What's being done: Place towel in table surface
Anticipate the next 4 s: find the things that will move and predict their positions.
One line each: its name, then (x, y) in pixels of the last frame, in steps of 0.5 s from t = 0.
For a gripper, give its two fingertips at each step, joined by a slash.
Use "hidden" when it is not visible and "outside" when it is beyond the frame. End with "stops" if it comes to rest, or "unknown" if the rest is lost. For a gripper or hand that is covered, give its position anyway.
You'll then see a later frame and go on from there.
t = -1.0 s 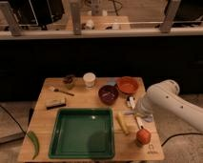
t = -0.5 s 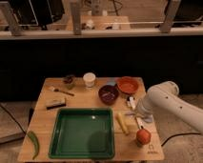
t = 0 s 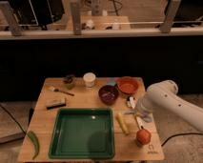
blue-gray towel: (140, 115) (141, 116) (138, 117) (136, 117) (132, 116) (132, 115) (132, 117) (130, 121) (129, 122)
robot's right gripper: (133, 113)/(133, 111) (134, 114)/(134, 112) (132, 114)/(132, 112) (130, 116)/(129, 114) (128, 117)/(127, 114) (130, 121)/(125, 110) (133, 126)/(123, 105) stops

